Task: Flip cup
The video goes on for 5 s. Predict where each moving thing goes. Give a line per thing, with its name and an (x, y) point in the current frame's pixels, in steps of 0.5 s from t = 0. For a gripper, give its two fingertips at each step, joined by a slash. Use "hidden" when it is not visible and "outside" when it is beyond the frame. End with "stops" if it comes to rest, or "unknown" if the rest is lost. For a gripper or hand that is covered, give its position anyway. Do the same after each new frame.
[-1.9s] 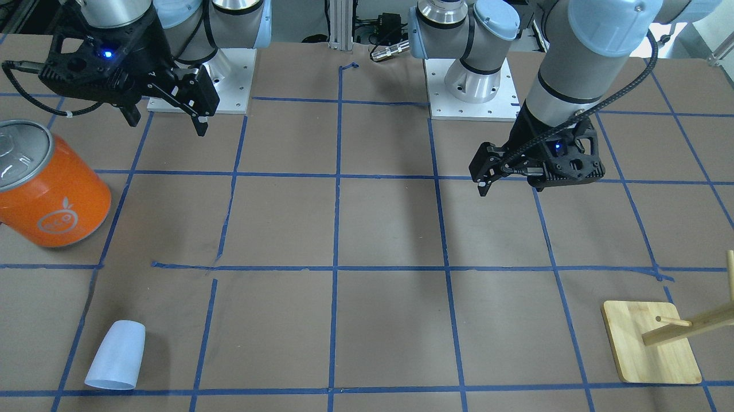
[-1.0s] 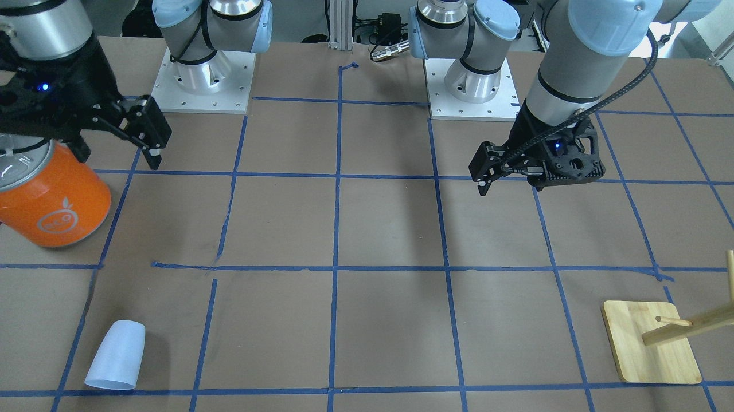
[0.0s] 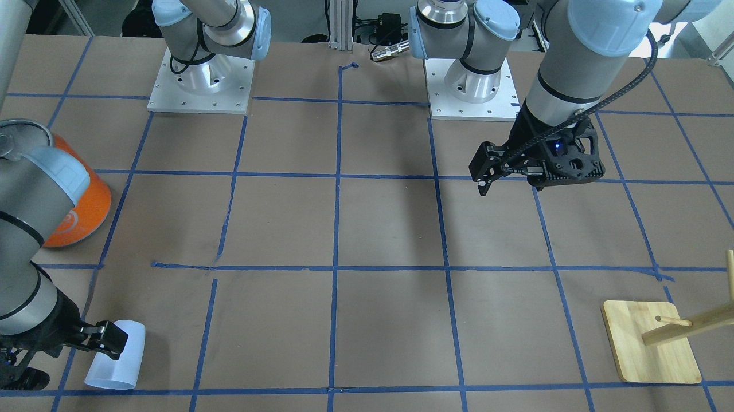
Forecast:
light blue cup: (117, 355) (117, 355) (118, 354) (122, 354) (125, 353) (170, 349) (320, 319) (334, 307) (348, 295) (360, 289) (366, 293)
robot's left gripper: (534, 187)/(483, 192) (534, 187)/(483, 192) (534, 187)/(483, 192) (534, 188)/(483, 193) (534, 188)/(483, 193) (534, 189)/(483, 194) (542, 192)/(491, 198) (552, 194)/(501, 199) stops
robot's right gripper: (116, 354)/(60, 351) (130, 361)/(78, 359) (138, 369)/(88, 367) (142, 373)/(93, 372) (139, 372)/(97, 373) (197, 360)/(151, 370) (334, 307)/(300, 333) (368, 269)/(356, 302) (376, 270)/(375, 304) (375, 274)/(374, 307) (376, 273)/(375, 312)

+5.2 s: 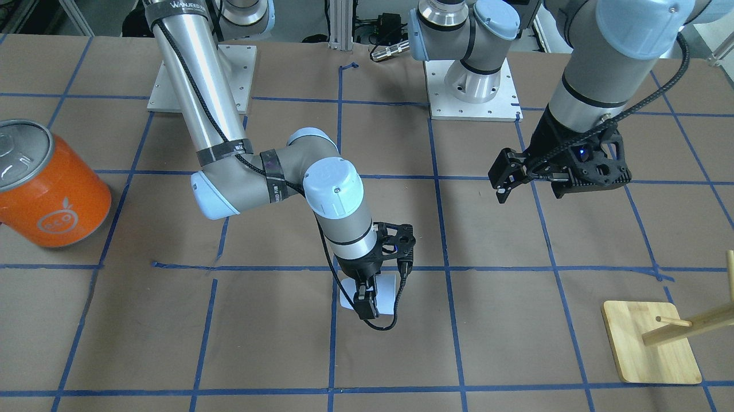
light blue cup: (368, 294) (368, 294) (368, 294) (368, 294) (368, 294) (368, 294) (368, 295) (368, 296) (409, 301) (452, 307) (494, 322)
robot's left gripper: (553, 194)/(501, 199) (551, 194)/(500, 199) (546, 200)/(496, 205) (491, 252)/(449, 256) (428, 275)/(391, 275) (401, 281)/(366, 281) (383, 282)/(360, 282) (380, 290)/(368, 291) (400, 298)/(393, 299) (439, 303)/(437, 304) (494, 323)/(492, 323)
robot's right gripper: (376, 273)/(374, 312) (348, 258)/(334, 301) (274, 234)/(232, 277) (216, 174)/(154, 202) (196, 155)/(129, 172) (202, 152)/(137, 155) (206, 140)/(145, 138) (205, 135)/(144, 133) (198, 134)/(136, 130) (191, 140)/(127, 136) (180, 146)/(115, 142)

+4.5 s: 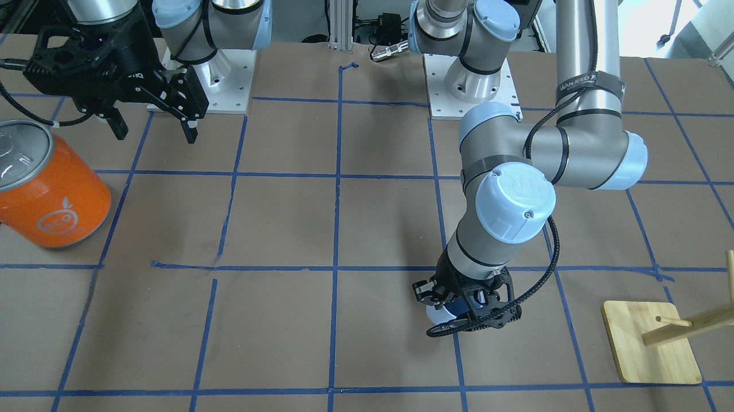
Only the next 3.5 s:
light blue cup: (451, 307) (492, 321) (530, 334) (526, 331) stops
robot's left gripper: (438, 303)/(436, 303) (493, 322)/(490, 322) (521, 334)/(519, 334) (512, 330)/(509, 330) (527, 317)/(499, 323) (551, 257)/(500, 267) (547, 189)/(493, 196) (537, 153)/(484, 159)

